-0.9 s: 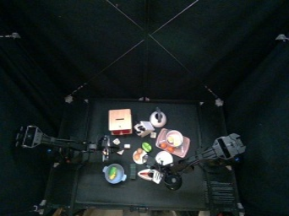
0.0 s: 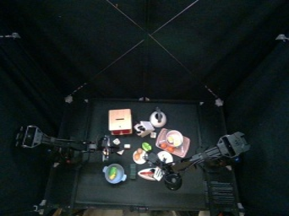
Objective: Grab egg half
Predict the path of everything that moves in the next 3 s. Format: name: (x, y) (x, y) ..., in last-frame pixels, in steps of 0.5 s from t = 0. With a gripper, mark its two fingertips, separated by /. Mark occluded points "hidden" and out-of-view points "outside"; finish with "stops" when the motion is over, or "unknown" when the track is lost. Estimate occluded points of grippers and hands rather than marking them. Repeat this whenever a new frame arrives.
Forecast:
robot's left gripper: (122, 147)/(122, 152) (122, 147)/(122, 152) (127, 150)/(126, 156) (140, 150)/(139, 160) stops
robot's right gripper: (151, 172)/(155, 164) (157, 168)/(163, 161) (163, 165)/(168, 158) (164, 162)/(169, 156) (164, 162)/(168, 155) (162, 162)/(167, 155) (161, 161)/(166, 155)

